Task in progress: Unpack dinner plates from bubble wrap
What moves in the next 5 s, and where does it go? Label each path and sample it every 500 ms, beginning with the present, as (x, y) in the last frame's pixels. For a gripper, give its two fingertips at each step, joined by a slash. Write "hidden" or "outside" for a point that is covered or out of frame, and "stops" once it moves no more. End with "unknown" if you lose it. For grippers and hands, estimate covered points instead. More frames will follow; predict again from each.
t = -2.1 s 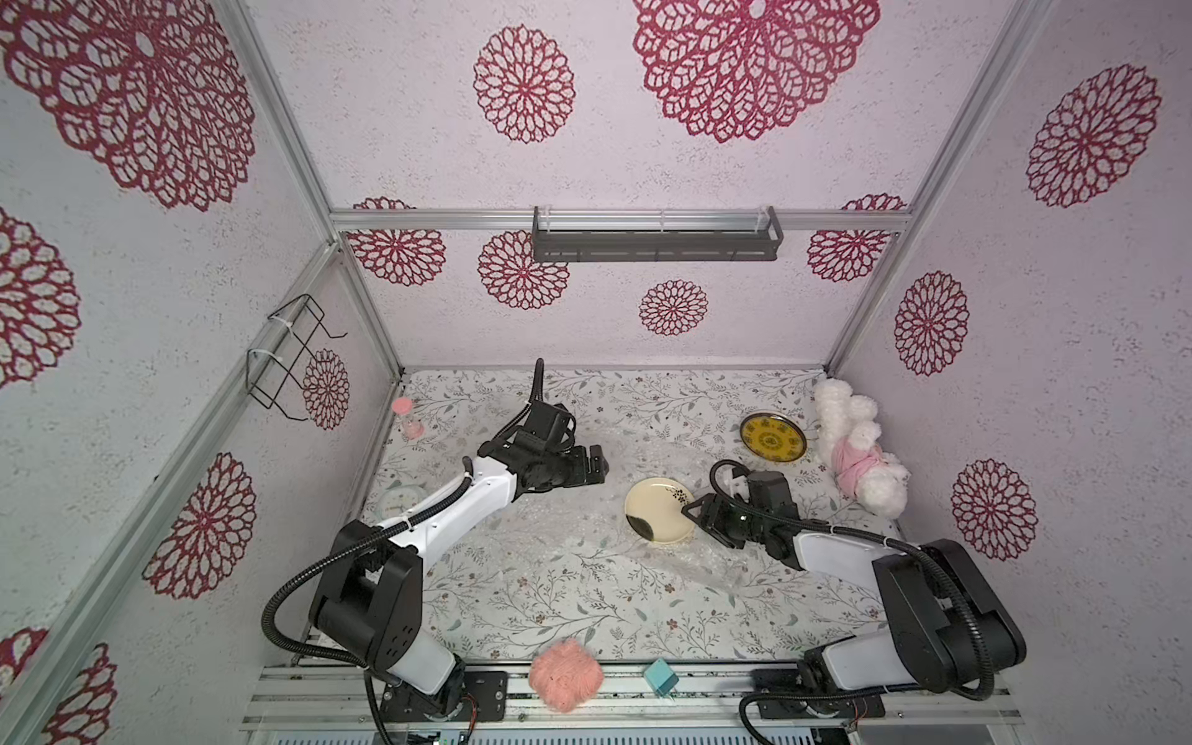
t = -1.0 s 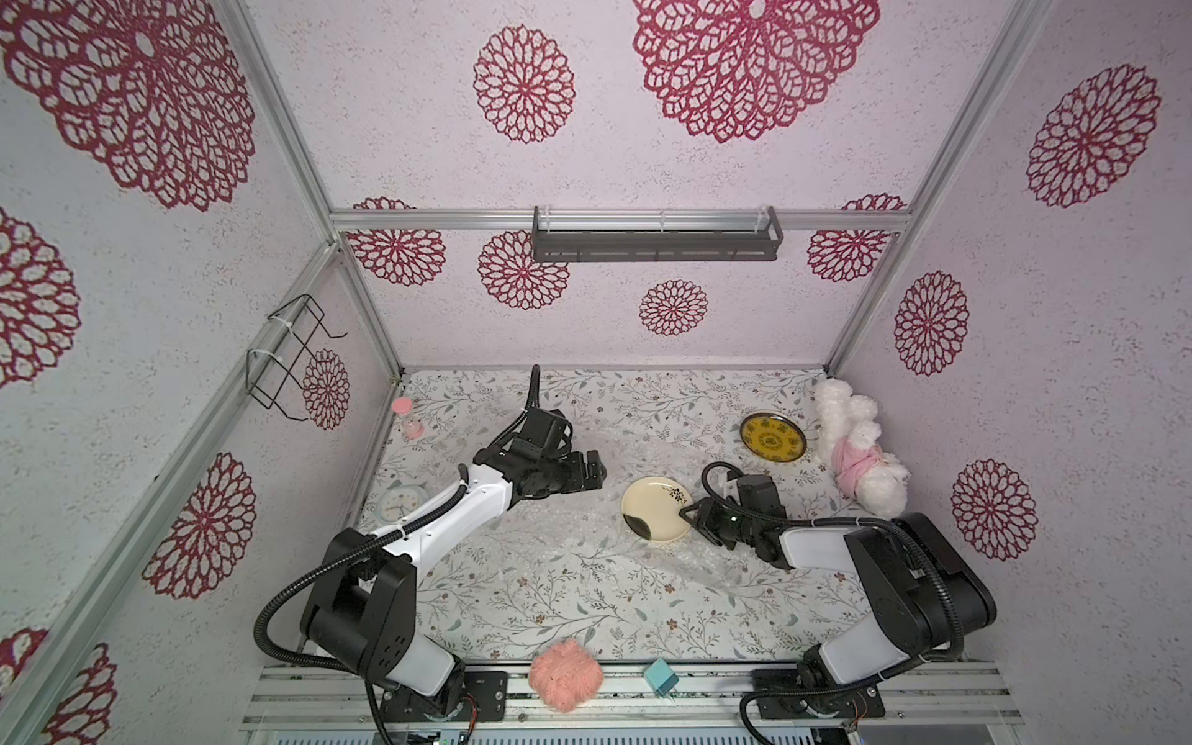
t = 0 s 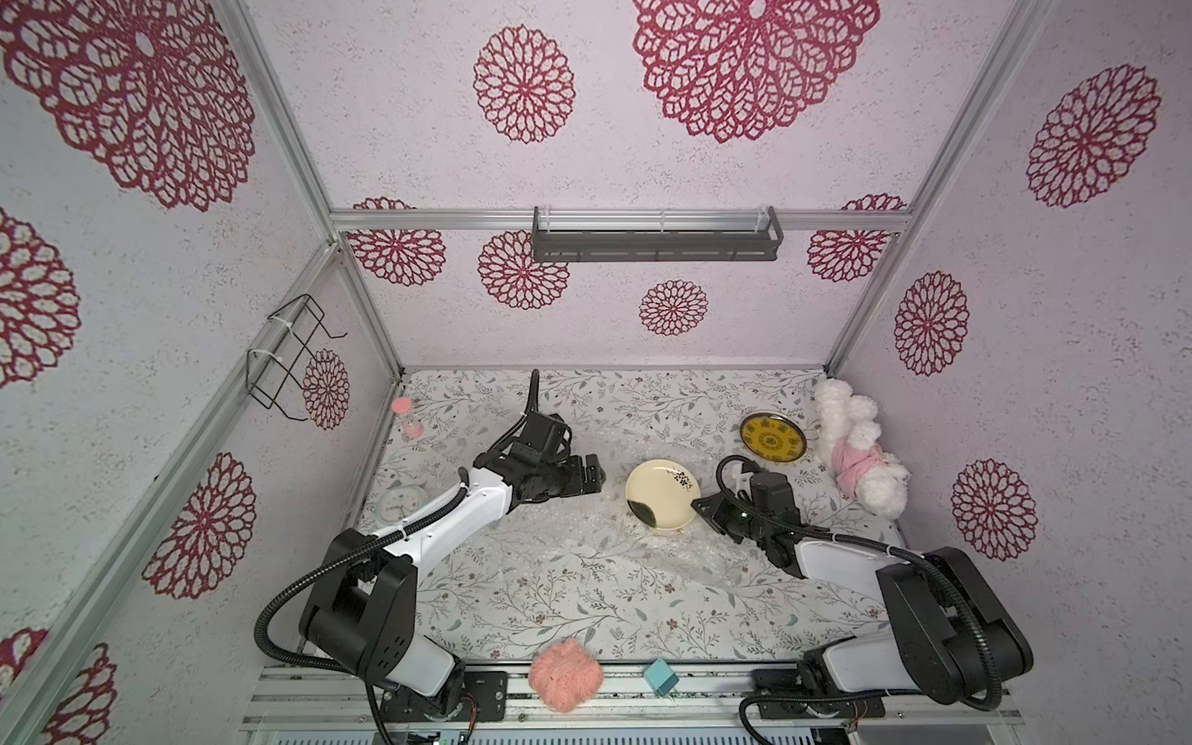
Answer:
cream plate with dark patch: (661, 494) (708, 481) (743, 467) (765, 449) (777, 439) stops
robot's right gripper: (694, 503)/(695, 505) (737, 499)/(739, 501) (770, 489)/(771, 491) (791, 471)/(792, 473) (803, 462)/(804, 464) (798, 451)/(799, 453) (792, 454)/(793, 457) (794, 462)/(794, 464) (795, 456)/(796, 461) stops

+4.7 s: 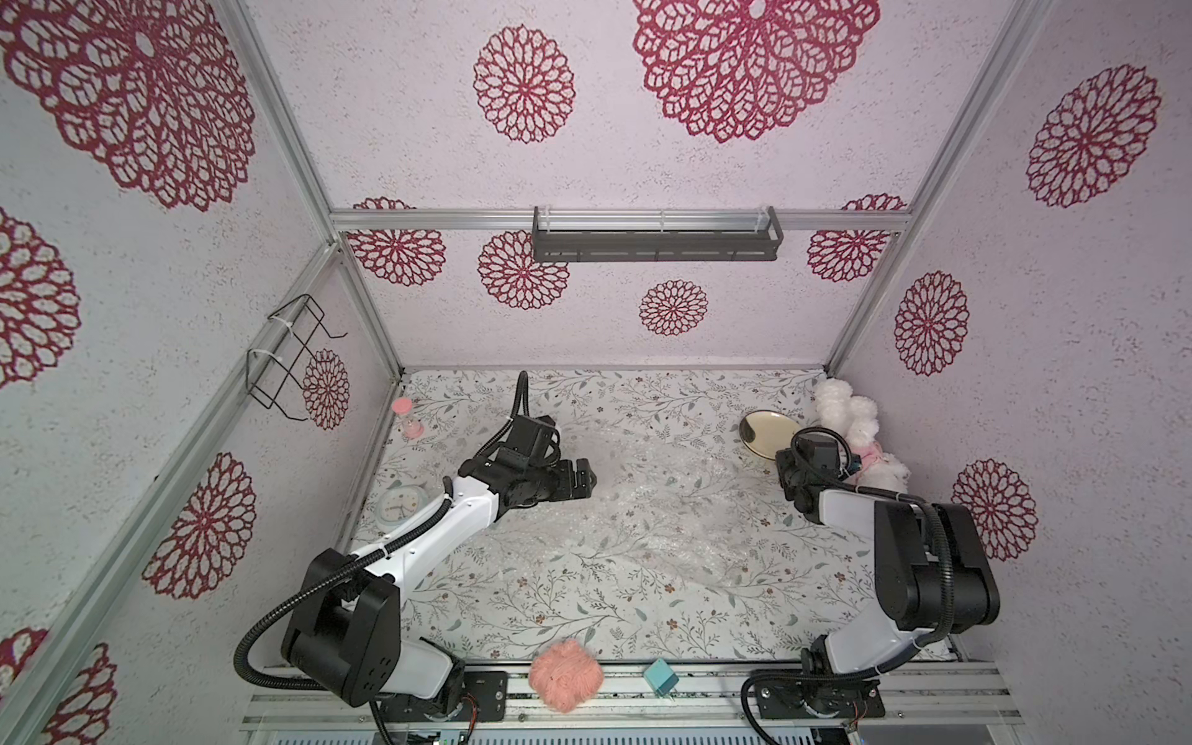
clear bubble wrap sheet: (611, 512) (611, 512) (611, 512) (611, 512) (611, 512) (611, 512) (611, 510) (611, 506) (610, 498) (605, 478) (602, 477)
robot's left gripper: (553, 487)/(595, 481) (552, 485)/(595, 478) (542, 485)/(584, 475) (521, 483)/(561, 468) (524, 491)/(562, 479) (537, 481)/(573, 473) (546, 482)/(577, 477) (564, 480)/(576, 479) (560, 496)/(562, 495) (520, 495)/(562, 482) (449, 467)/(496, 451)
robot's right gripper: (787, 455)/(789, 464) (784, 451)/(786, 461) (755, 453)/(762, 463) (712, 464)/(743, 485) (692, 508)/(726, 525) (690, 517)/(722, 534) (691, 517)/(723, 535) (692, 518)/(724, 536) (685, 499)/(721, 514) (689, 464)/(729, 470) (748, 438)/(791, 450)

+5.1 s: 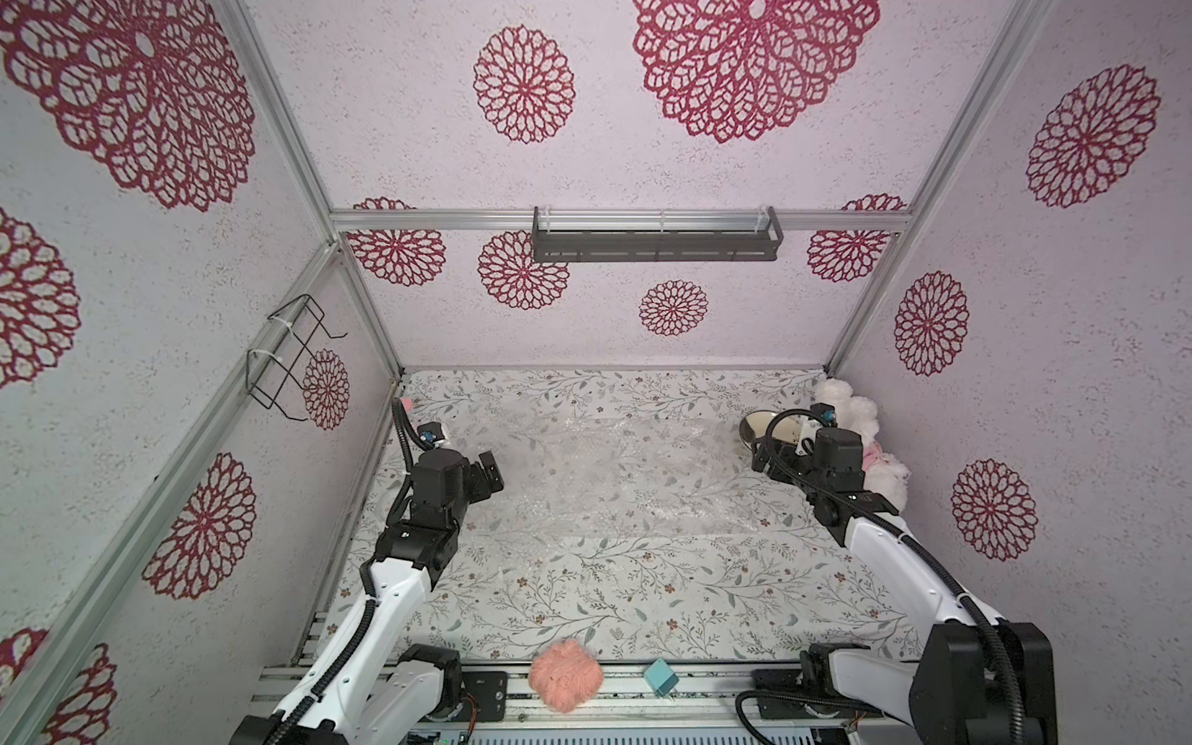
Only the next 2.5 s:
robot's left gripper: (442, 470)/(490, 455) (404, 484)/(455, 468) (397, 481)/(444, 465) (404, 473)/(450, 459) (407, 463)/(453, 450) (407, 464)/(452, 451)
robot's right gripper: (754, 442)/(798, 454) (771, 467)/(820, 477) (773, 479)/(823, 486) (767, 474)/(815, 480) stops

